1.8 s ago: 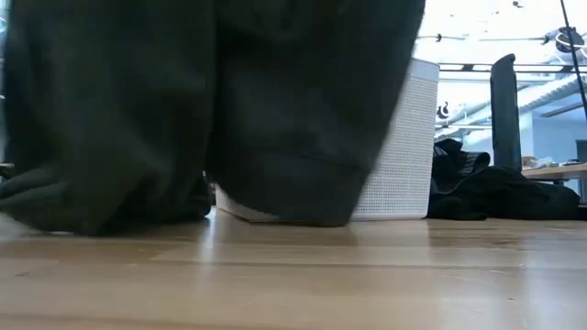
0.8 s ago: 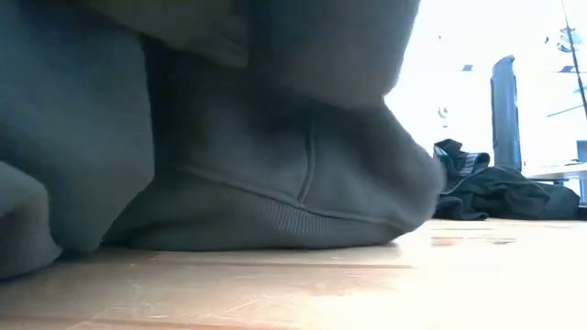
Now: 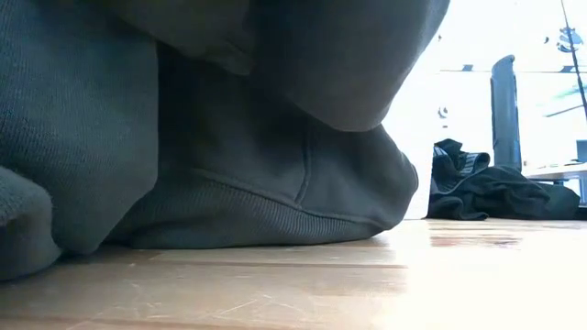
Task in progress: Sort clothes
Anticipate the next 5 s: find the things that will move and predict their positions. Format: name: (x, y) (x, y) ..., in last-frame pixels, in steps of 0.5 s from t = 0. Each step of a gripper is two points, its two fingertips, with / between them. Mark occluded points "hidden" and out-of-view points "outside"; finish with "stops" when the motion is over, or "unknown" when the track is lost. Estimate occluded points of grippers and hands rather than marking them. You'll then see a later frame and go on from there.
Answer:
dark gray hoodie: (202, 105) (198, 104) (195, 102) (216, 92) (168, 46) (185, 79) (257, 139) (228, 148) (267, 155) (275, 162) (275, 170)

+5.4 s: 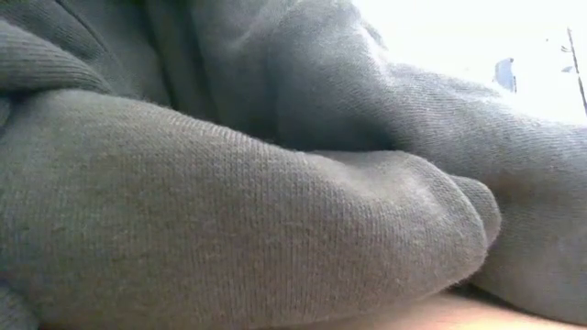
dark gray hoodie: (275, 170) (275, 170) (275, 170) (277, 158) (289, 149) (312, 155) (316, 156) (313, 155) (303, 154) (293, 152) (289, 155)

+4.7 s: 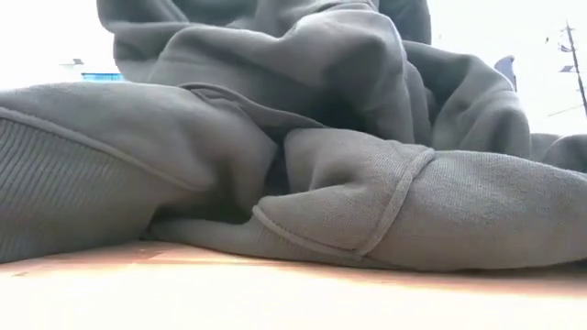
dark gray hoodie: (289, 151) (290, 157) (293, 160) (293, 160) (293, 162) (293, 167) (286, 167) (269, 162) (251, 157) (266, 166) (289, 180)
left gripper: outside outside outside outside (339, 173)/(400, 152) (359, 226)/(394, 230) (369, 231)/(389, 237) outside outside outside outside

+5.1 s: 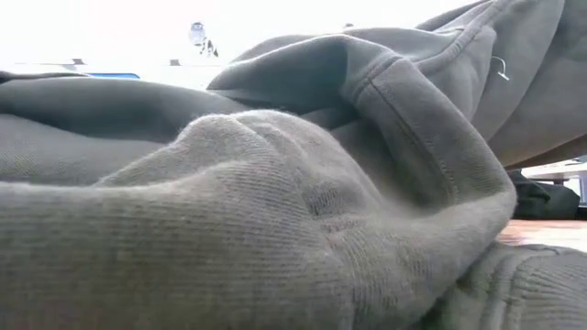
dark gray hoodie: (293, 183) (295, 186) (297, 189) (298, 192) (303, 192) (302, 186) (284, 156) (231, 148) (218, 134) (215, 119) (212, 104)
left gripper: outside outside outside (356, 123)/(406, 67) (372, 154)/(413, 116) (393, 174)/(413, 147) outside outside outside outside outside

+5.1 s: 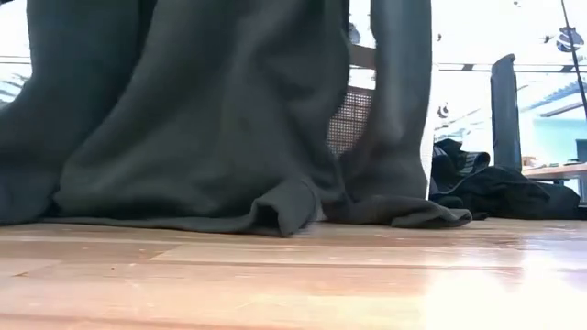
dark gray hoodie: (211, 101) (264, 108) (289, 140) (292, 174) (280, 202) (280, 211) (280, 213) (280, 215) (268, 210) (253, 204) (264, 188)
left gripper: outside outside outside outside outside (69, 87)/(83, 87) (79, 83)/(122, 81) (90, 79)/(162, 75) outside outside outside
right gripper: outside outside outside outside (398, 128)/(407, 131) (404, 152)/(413, 155) (425, 162)/(442, 164) (447, 172)/(471, 174) (497, 193)/(517, 194) (555, 215)/(566, 216) (559, 203)/(570, 203)

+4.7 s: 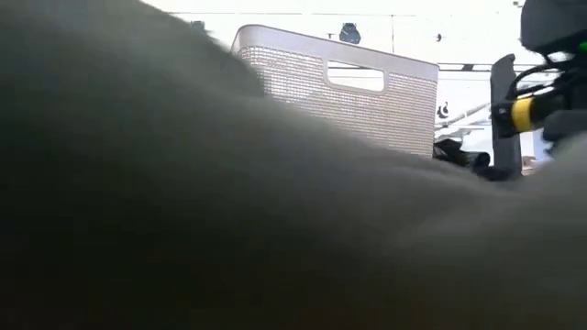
dark gray hoodie: (248, 202) (275, 179) (287, 171) stops
right gripper: (578, 225)/(585, 225) (546, 188)/(559, 188) outside outside (564, 115)/(582, 110) (564, 115)/(582, 110) outside outside outside outside outside

